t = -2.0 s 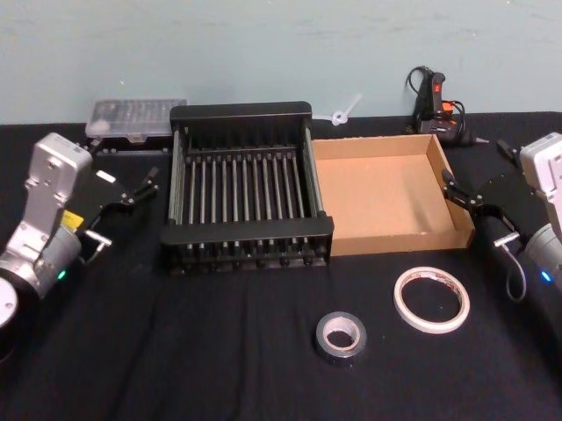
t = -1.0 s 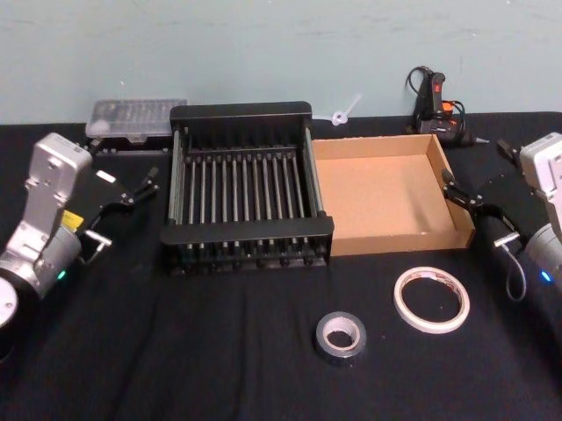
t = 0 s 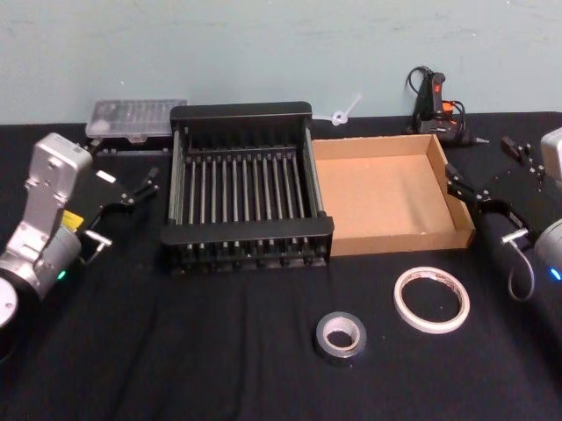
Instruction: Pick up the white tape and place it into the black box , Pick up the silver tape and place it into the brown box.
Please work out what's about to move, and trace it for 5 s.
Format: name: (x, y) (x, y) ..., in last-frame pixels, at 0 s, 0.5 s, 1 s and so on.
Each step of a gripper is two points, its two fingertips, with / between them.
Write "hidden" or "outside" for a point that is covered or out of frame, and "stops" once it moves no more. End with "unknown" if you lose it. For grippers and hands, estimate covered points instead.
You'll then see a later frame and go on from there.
robot's right gripper: (449, 165)/(502, 142) (458, 183)/(509, 158) (453, 222)/(501, 195) (446, 270)/(490, 244) (441, 283)/(483, 257) (442, 288)/(485, 265) (441, 292)/(484, 270) (437, 294)/(479, 272) (435, 296)/(476, 274) stops

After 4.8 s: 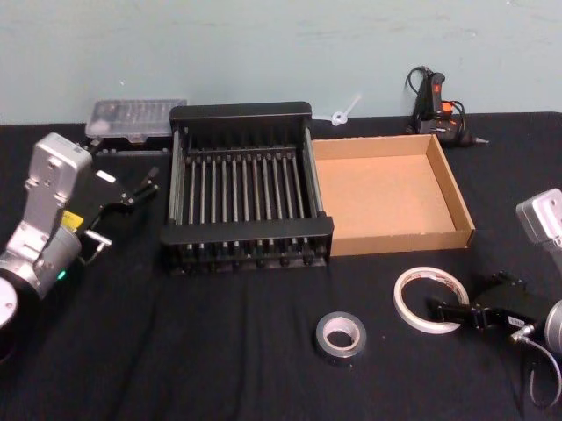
white tape roll: (432, 300) (432, 300) (432, 300) (432, 300) (432, 300) (432, 300) (432, 300) (434, 306) (435, 307) (435, 301) (436, 268)
robot's right gripper: (434, 299)/(475, 278) (435, 297)/(477, 277) (435, 295)/(477, 274) (435, 296)/(477, 274) (435, 295)/(477, 274) (439, 293)/(472, 276) (450, 288)/(463, 281) (456, 286)/(460, 284) (456, 286)/(460, 284) (457, 281)/(461, 279) (459, 252)/(463, 250)

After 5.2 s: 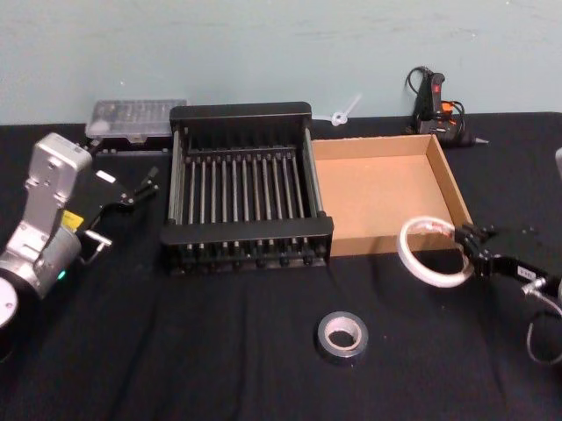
white tape roll: (436, 252) (404, 203) (357, 168) (310, 156) (287, 150) (280, 148) (227, 188) (215, 201) stops
robot's right gripper: (458, 230)/(462, 228) (425, 180)/(429, 178) (374, 146)/(378, 143) (325, 130)/(329, 128) (297, 127)/(301, 125) (298, 127)/(302, 124) (290, 131)/(306, 120) (281, 137)/(314, 114) (279, 139)/(317, 113) (305, 135)/(345, 110) (345, 178)/(385, 151)

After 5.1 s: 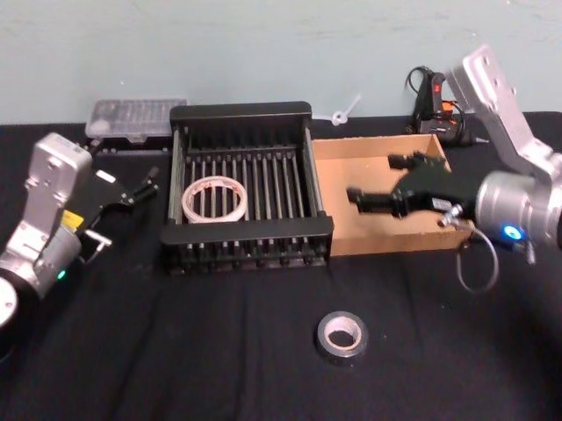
silver tape roll: (342, 338) (342, 338) (342, 338) (342, 338) (342, 338) (342, 338) (342, 338) (342, 338) (346, 335) (351, 332) (351, 332)
robot's right gripper: (349, 193)/(389, 165) (353, 253)/(389, 219) (344, 299)/(376, 261) (343, 319)/(374, 280) (342, 328)/(372, 288) (340, 331)/(370, 291) (340, 333)/(369, 293) (340, 331)/(368, 294) (347, 322)/(362, 301) (353, 315)/(359, 308) (353, 315)/(359, 308)

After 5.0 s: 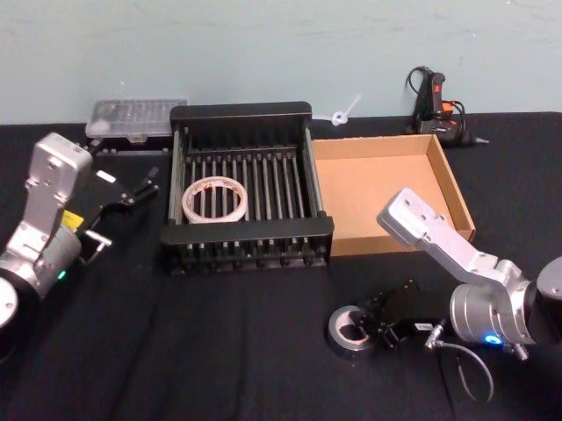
silver tape roll: (351, 332) (357, 302) (386, 225) (391, 213) (395, 202) (398, 202) (398, 210) stops
robot's right gripper: (353, 315)/(359, 308) (361, 281)/(367, 275) (395, 207)/(402, 203) (405, 183)/(413, 179) (406, 183)/(413, 179) (402, 185)/(415, 178) (391, 190)/(424, 173) (386, 192)/(429, 171) (414, 143)/(465, 126) (435, 141)/(490, 126) (438, 149)/(492, 135)

